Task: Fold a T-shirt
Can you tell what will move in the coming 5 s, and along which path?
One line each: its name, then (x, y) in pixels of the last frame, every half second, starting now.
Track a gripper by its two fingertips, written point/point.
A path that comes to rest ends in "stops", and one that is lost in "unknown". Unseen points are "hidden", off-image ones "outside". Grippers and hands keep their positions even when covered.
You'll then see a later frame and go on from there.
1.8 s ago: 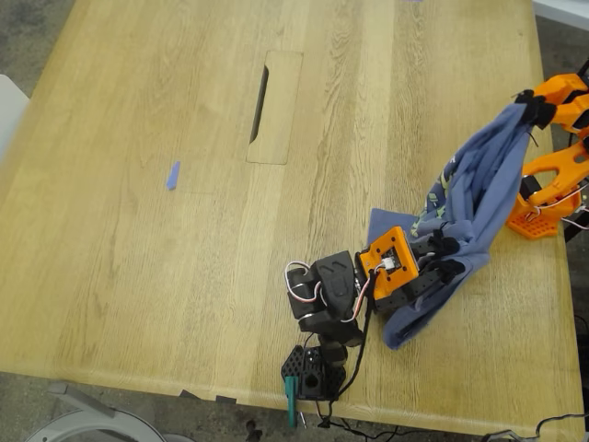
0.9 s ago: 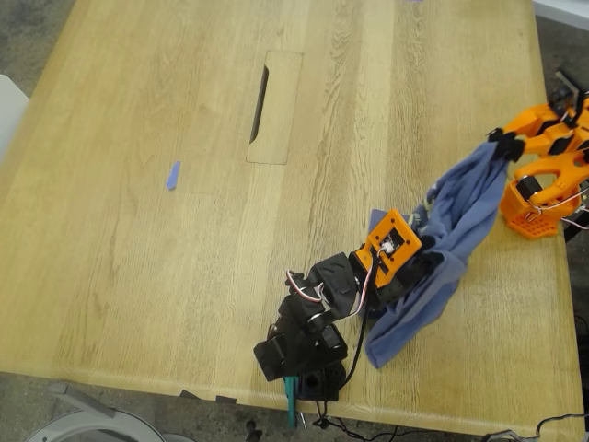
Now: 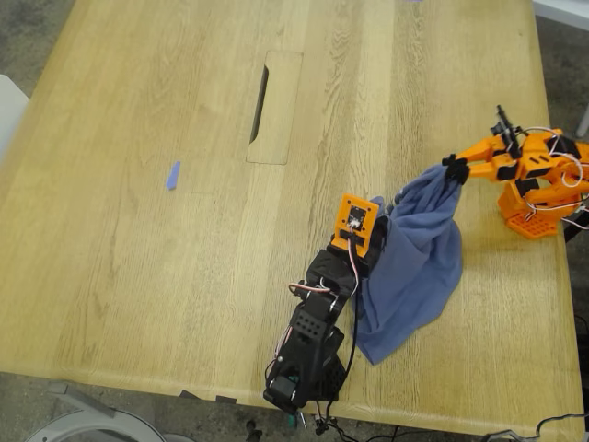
blue T-shirt: (409, 260) (403, 259) (397, 258) (391, 256) (385, 246) (373, 229) (360, 215) (348, 204) (340, 194) (335, 186) (336, 188)
left gripper: (383, 216)/(388, 223) (360, 209)/(365, 214) (336, 203)/(342, 205) (315, 196)/(322, 197) (301, 189)/(308, 190) (284, 176)/(291, 175) (269, 165)/(276, 164) (256, 156)/(263, 155) (249, 147)/(256, 146) (245, 142)/(251, 141) (249, 152)/(255, 151)
right gripper: (443, 163)/(446, 174) (431, 158)/(433, 169) (418, 153)/(419, 164) (406, 146)/(404, 157) (393, 132)/(390, 142) (377, 114)/(373, 124) (363, 104)/(359, 114) (350, 96)/(346, 106) (342, 87)/(339, 97) (339, 78)/(335, 88) (344, 83)/(342, 91)

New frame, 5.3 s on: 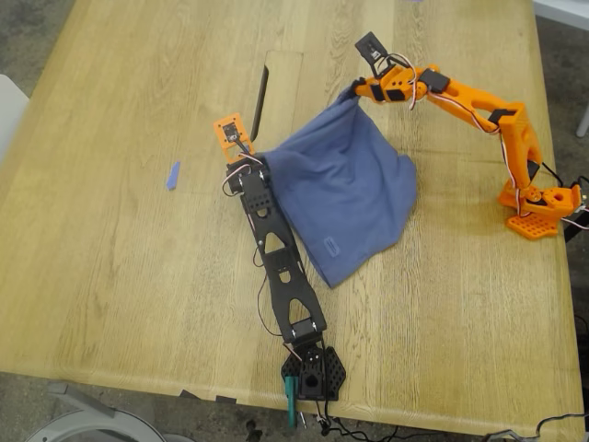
blue T-shirt: (339, 189) (345, 192) (352, 194) (360, 201) (357, 206) (358, 208) (361, 208) (362, 208) (363, 209) stops
left gripper: (254, 159)/(260, 158) (269, 170)/(274, 169) (287, 180)/(293, 179) (309, 195)/(314, 195) (326, 218)/(332, 218) (340, 235)/(345, 236) (349, 247)/(354, 249) (356, 256)/(365, 259) (359, 258)/(374, 265) (363, 250)/(380, 258) (369, 235)/(384, 243)
right gripper: (352, 85)/(352, 93) (369, 95)/(370, 102) (394, 100)/(395, 110) (415, 121)/(416, 130) (418, 136)/(419, 146) (423, 150)/(423, 161) (429, 160)/(429, 170) (436, 168)/(437, 179) (441, 177)/(443, 189) (437, 179)/(440, 192) (428, 177)/(432, 191)

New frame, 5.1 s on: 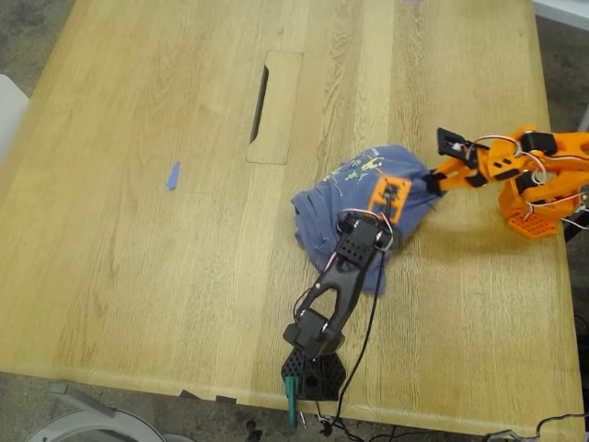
left gripper: (370, 232)/(385, 239) (334, 204)/(348, 206) (326, 198)/(341, 198) (326, 198)/(341, 197) (332, 199)/(348, 199) (338, 200)/(354, 201) (336, 196)/(353, 197) (331, 196)/(348, 197) (305, 199)/(320, 197) (271, 208)/(283, 204) (255, 257)/(262, 259)
right gripper: (426, 177)/(430, 191) (379, 168)/(382, 181) (381, 176)/(384, 189) (395, 189)/(399, 201) (403, 180)/(406, 193) (412, 171)/(414, 185) (378, 173)/(381, 185) (387, 187)/(389, 200) (420, 189)/(422, 200) (437, 161)/(436, 172) (481, 152)/(483, 160)

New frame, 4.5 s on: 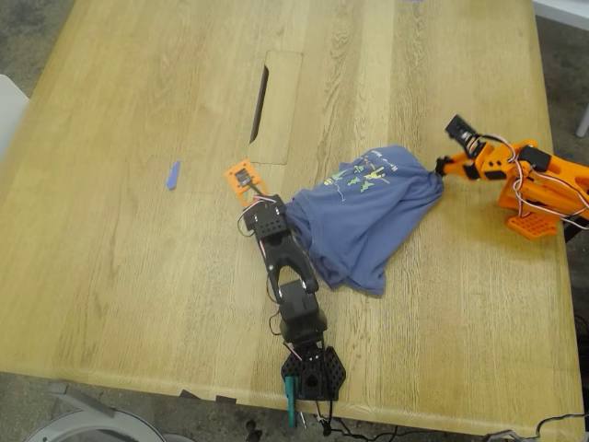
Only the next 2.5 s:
left gripper: (271, 208)/(283, 204) (255, 257)/(262, 259) (240, 305)/(241, 313) (229, 345)/(225, 357) (235, 349)/(231, 361) (241, 352)/(237, 365)
right gripper: (437, 161)/(436, 172) (481, 152)/(483, 160) (524, 143)/(529, 149) (558, 137)/(566, 139) stops

